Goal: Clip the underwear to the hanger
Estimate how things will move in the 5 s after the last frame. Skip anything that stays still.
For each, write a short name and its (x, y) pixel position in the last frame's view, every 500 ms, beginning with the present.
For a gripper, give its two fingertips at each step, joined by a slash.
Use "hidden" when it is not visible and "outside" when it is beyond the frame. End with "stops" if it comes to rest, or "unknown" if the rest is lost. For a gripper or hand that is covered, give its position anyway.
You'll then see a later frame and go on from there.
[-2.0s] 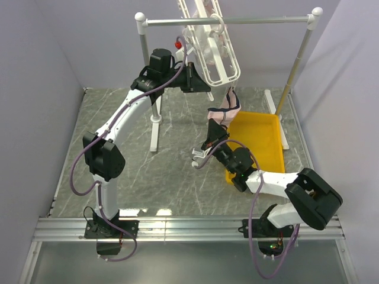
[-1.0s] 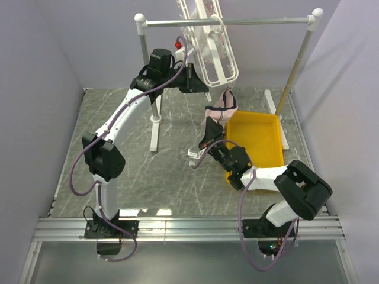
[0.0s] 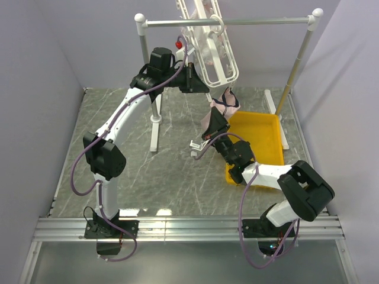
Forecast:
pink underwear with navy trim: (221, 111) (221, 110) (221, 110) (220, 109) (218, 109) (218, 109) (218, 109) (218, 110) (217, 111) (224, 117) (210, 118)
white clip hanger: (208, 39) (208, 39) (208, 39) (208, 39) (208, 39) (208, 39) (209, 40) (211, 40) (212, 39) (212, 51) (210, 44)
robot's left gripper: (208, 91)/(208, 91) (208, 91)/(209, 91) (209, 91)/(209, 91) (209, 91)/(209, 91) (209, 92)/(210, 92) (209, 92)/(210, 92) (210, 93)/(210, 93) (208, 94)/(211, 95) (203, 98)/(207, 97) (196, 108)/(202, 105) (197, 115)/(202, 113)
robot's right gripper: (213, 107)/(213, 107) (212, 107)/(212, 107) (210, 106)/(210, 106) (207, 105)/(207, 105) (204, 105)/(204, 105) (203, 105)/(203, 105) (203, 105)/(203, 105) (203, 105)/(203, 105) (204, 105)/(204, 105) (208, 117)/(208, 117) (209, 123)/(209, 123)

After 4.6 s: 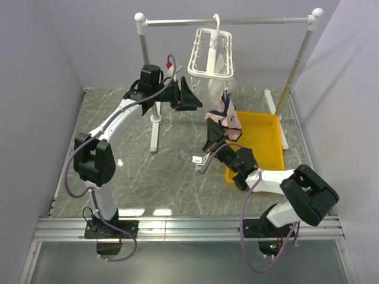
pink underwear with navy trim: (226, 118) (208, 118) (212, 120) (211, 120) (212, 121) (211, 121) (209, 121) (203, 122) (201, 128) (200, 127) (200, 125)
white clip hanger: (211, 53) (210, 43) (210, 44) (209, 45) (209, 46) (209, 46) stops
robot's left gripper: (196, 109)/(202, 105) (198, 115)/(202, 112) (197, 120)/(201, 118) (195, 130)/(203, 128) (200, 132)/(204, 130) (197, 130)/(197, 130) (191, 132)/(191, 132) (191, 126)/(191, 126) (188, 125)/(188, 125) (184, 131)/(184, 131) (185, 128)/(185, 128)
robot's right gripper: (207, 118)/(207, 118) (209, 125)/(209, 125) (206, 133)/(206, 133) (204, 137)/(204, 137) (203, 138)/(203, 138) (205, 137)/(206, 133) (210, 124)/(214, 112) (214, 142)/(213, 129) (204, 135)/(203, 120) (195, 132)/(193, 122) (191, 131)/(188, 117)

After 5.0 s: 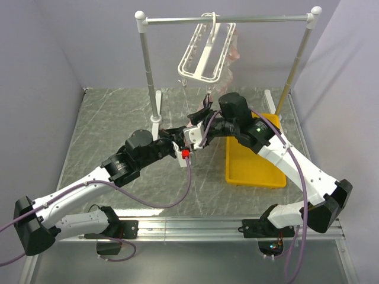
pink underwear with navy trim: (200, 125) (200, 124) (200, 125) (199, 128) (199, 128) (202, 127) (202, 123) (201, 115) (205, 111) (208, 107) (207, 108)
robot's left gripper: (185, 128)/(185, 128) (185, 126)/(185, 126) (186, 124)/(186, 124) (186, 124)/(186, 124) (186, 126)/(186, 126) (162, 94)/(170, 104) (168, 76)/(173, 89) (180, 74)/(181, 88) (189, 77)/(189, 90) (196, 73)/(195, 88) (198, 74)/(199, 88)
robot's right gripper: (191, 131)/(188, 117) (198, 132)/(195, 118) (196, 135)/(195, 117) (191, 136)/(191, 118) (189, 125)/(189, 125) (196, 117)/(196, 117) (199, 113)/(199, 113) (200, 97)/(200, 97) (206, 88)/(206, 88) stops

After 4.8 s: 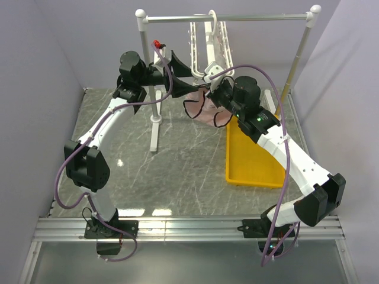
robot's left gripper: (197, 74)/(198, 88) (198, 74)/(199, 87) (198, 73)/(199, 85) (198, 80)/(199, 80) (197, 79)/(198, 80) (197, 77)/(197, 77) (198, 79)/(198, 80) (198, 80)/(198, 81) (198, 80)/(199, 86) (195, 76)/(198, 88) (193, 87)/(194, 92)
robot's right gripper: (207, 85)/(207, 85) (207, 85)/(207, 85) (206, 86)/(206, 86) (206, 86)/(206, 86) (204, 93)/(204, 93) (201, 92)/(201, 92) (199, 92)/(199, 92) stops

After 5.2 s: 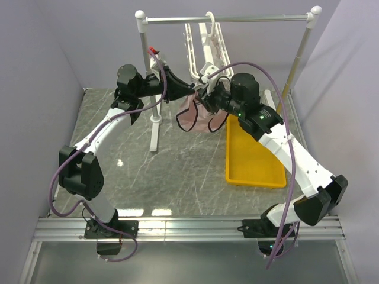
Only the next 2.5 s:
pink underwear with navy trim: (203, 113) (200, 111) (198, 111) (196, 112) (193, 112) (185, 108)
robot's left gripper: (194, 89)/(194, 90) (191, 88)/(191, 89) (187, 89)/(187, 90) (184, 87)/(184, 89) (167, 79)/(174, 92) (132, 95)/(150, 99)
robot's right gripper: (195, 97)/(199, 93) (207, 118)/(214, 106) (227, 111)/(233, 103) (216, 106)/(220, 99) (223, 104)/(229, 94) (239, 119)/(255, 107)

